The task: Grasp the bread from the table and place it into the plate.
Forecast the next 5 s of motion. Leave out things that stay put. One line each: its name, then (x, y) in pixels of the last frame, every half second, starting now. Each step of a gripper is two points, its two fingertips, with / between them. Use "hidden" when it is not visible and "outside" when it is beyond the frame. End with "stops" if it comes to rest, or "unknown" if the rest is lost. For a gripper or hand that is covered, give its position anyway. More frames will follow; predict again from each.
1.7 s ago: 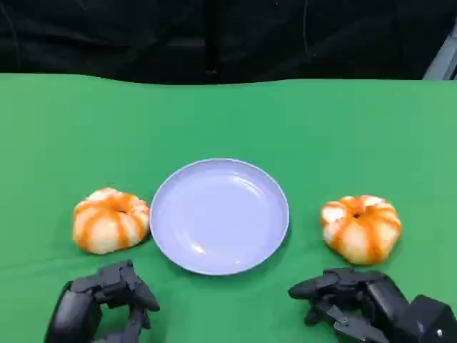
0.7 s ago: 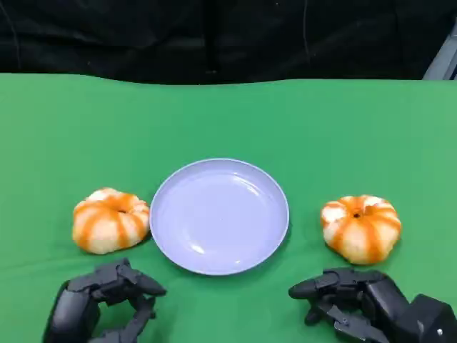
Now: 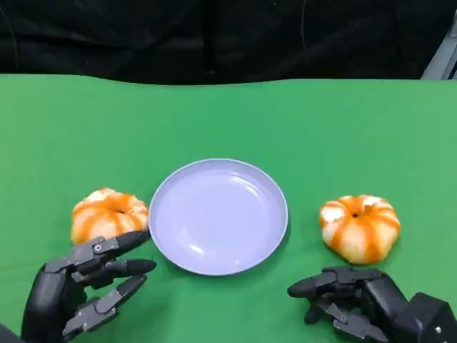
orange-striped bread roll: (111, 221) (111, 221) (111, 221) (111, 221) (111, 221) (111, 220) (111, 218) (111, 217) (110, 217) (108, 221) (98, 215)
left gripper: (145, 277)/(149, 234) (133, 258)/(131, 203) (121, 239)/(113, 172) (117, 237)/(112, 165) (119, 247)/(123, 173) (121, 250)/(130, 183) (124, 243)/(134, 198) (124, 241)/(133, 200) (124, 240)/(134, 201) (123, 235)/(129, 209) (112, 234)/(116, 201)

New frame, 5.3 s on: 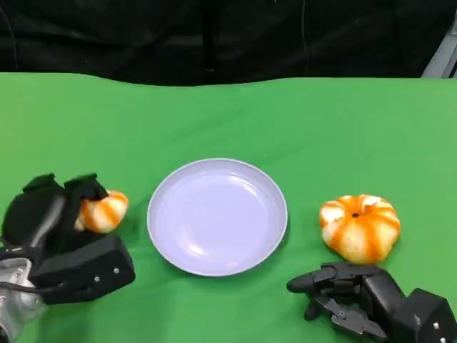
orange-striped bread roll: (91, 211) (105, 192) (116, 179) (170, 198) (202, 207) (214, 205) (214, 213) (214, 232) stops
left gripper: (106, 233)/(108, 196) (116, 217)/(120, 178) (129, 206)/(131, 166) (177, 228)/(189, 188) (206, 238)/(223, 199) (217, 240)/(236, 193) (219, 236)/(235, 172) (219, 225)/(230, 150) (211, 216)/(224, 136) (191, 207)/(193, 119) (159, 207)/(154, 118)

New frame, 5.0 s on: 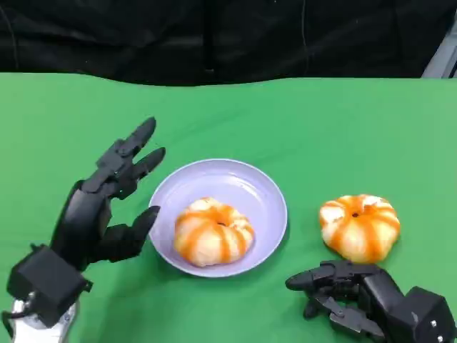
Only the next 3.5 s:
left gripper: (159, 207)/(154, 118) (126, 212)/(116, 131) (121, 241)/(112, 167) (123, 253)/(115, 183) (130, 255)/(121, 189) (141, 283)/(166, 260) (136, 294)/(162, 297) (142, 295)/(164, 303)

